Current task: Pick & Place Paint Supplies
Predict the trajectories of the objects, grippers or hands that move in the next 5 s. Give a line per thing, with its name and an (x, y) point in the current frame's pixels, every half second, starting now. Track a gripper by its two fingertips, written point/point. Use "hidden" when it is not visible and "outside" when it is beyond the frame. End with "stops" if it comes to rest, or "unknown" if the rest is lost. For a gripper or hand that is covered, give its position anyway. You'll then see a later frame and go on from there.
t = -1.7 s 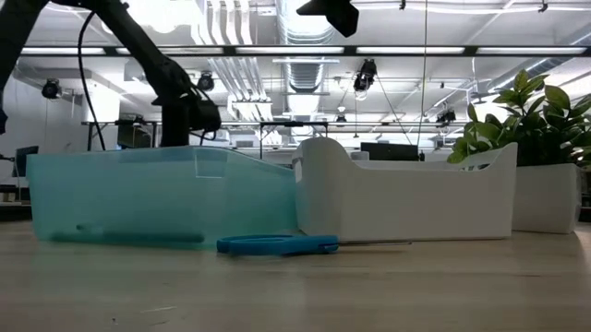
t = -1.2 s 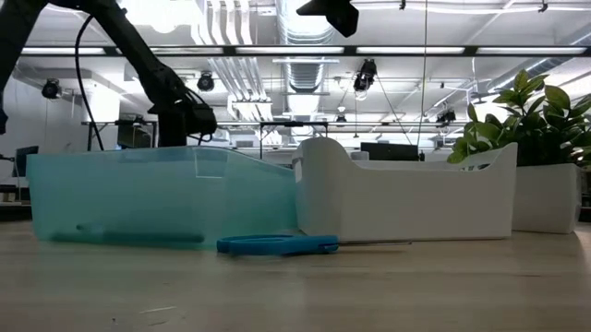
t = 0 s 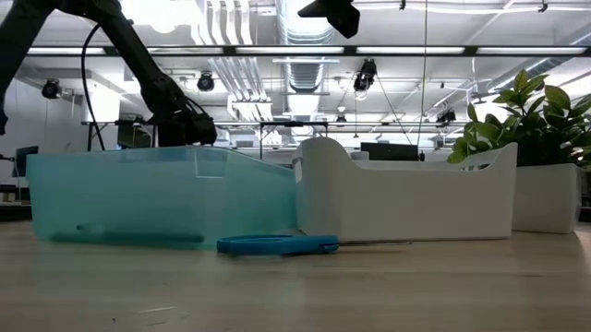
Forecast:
green scissors: hidden hidden hidden hidden (302, 84) (325, 106) (348, 128) (362, 141) hidden hidden hidden
robot's left gripper: (174, 213)/(181, 212) (179, 213)/(179, 213) (207, 169)/(207, 169) (264, 83)/(264, 82) (330, 66)/(330, 66) (392, 75)/(392, 75) (380, 109)/(380, 109) (378, 132)/(379, 132) (376, 134)/(381, 126) (310, 52)/(318, 46) (253, 124)/(262, 120)
robot's right gripper: outside/(298, 15) outside/(298, 14) outside/(298, 10) outside outside outside stops

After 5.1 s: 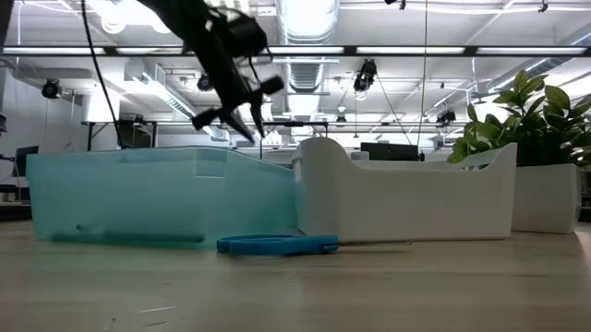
red scissors: hidden hidden hidden hidden hidden hidden hidden hidden (292, 102) (323, 74) (361, 93)
robot's left gripper: (255, 139)/(264, 135) (264, 189)/(274, 186) (265, 210)/(275, 208) (267, 207)/(278, 204) (266, 205)/(276, 203) (264, 214)/(275, 212) (261, 217)/(262, 217) (274, 191)/(274, 191) (301, 110)/(301, 110) (335, 47)/(335, 47) (381, 75)/(381, 74)
robot's right gripper: outside outside outside/(340, 1) outside outside outside outside outside outside outside outside

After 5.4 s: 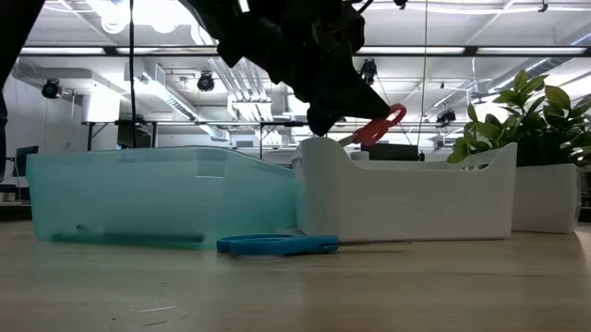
robot's left gripper: (386, 115)/(386, 114) (386, 118)/(387, 113) (319, 60)/(314, 53) (309, 43)/(307, 38) outside (277, 99)/(275, 94) (265, 197)/(261, 199) (276, 218)/(274, 221) (286, 223)/(286, 226) (301, 217)/(302, 219) (326, 213)/(330, 214)

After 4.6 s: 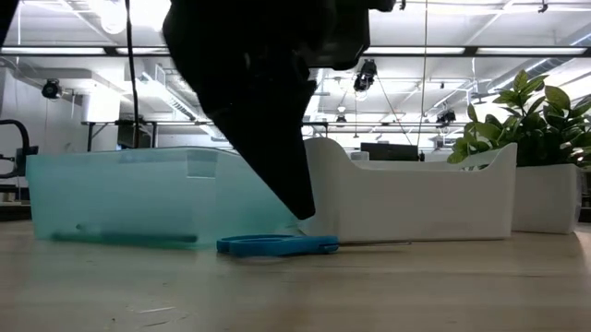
blue scissors: (300, 244) (307, 246) (315, 248) (319, 250) (314, 253) (309, 255) stops
white plastic bin: (404, 195) (407, 195) (411, 195) (414, 194) stops
robot's left gripper: (304, 216)/(306, 218) (324, 218)/(328, 219) (329, 242)/(333, 245) (351, 236)/(355, 235) (343, 183)/(347, 183) (142, 106)/(136, 101) (118, 230)/(116, 232) (173, 218)/(172, 218) (323, 91)/(325, 88) (470, 40)/(471, 38) (554, 114)/(555, 113)

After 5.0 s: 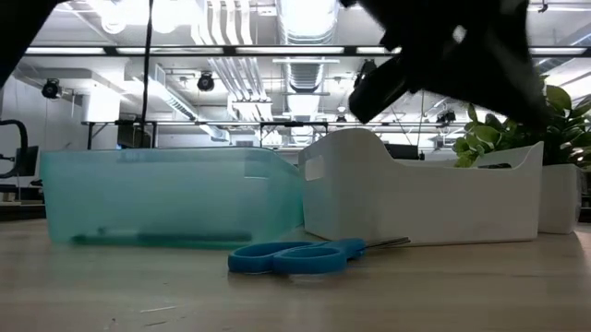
robot's left gripper: (554, 114)/(555, 113) (512, 146)/(513, 146) (514, 169)/(515, 169) (490, 176)/(490, 176) (485, 172)/(485, 172) outside outside (284, 100)/(281, 73) (292, 145)/(283, 118) (317, 223)/(315, 223) (336, 245)/(337, 250)

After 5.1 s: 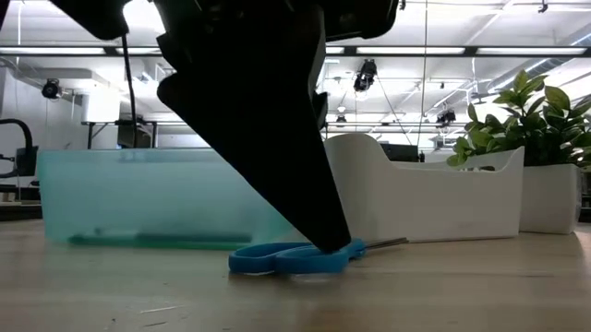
blue scissors: (309, 255) (309, 255) (309, 255) (309, 255) (309, 255) (309, 255) (309, 255) (311, 256) (317, 257) (373, 273) (549, 323)
robot's left gripper: (334, 253)/(334, 261) (342, 243)/(344, 247) outside outside outside outside outside outside outside outside outside
robot's right gripper: outside outside outside outside outside outside/(321, 4) (262, 212)/(309, 216) (271, 235)/(310, 244) (286, 275)/(317, 277) (353, 330)/(354, 330) outside

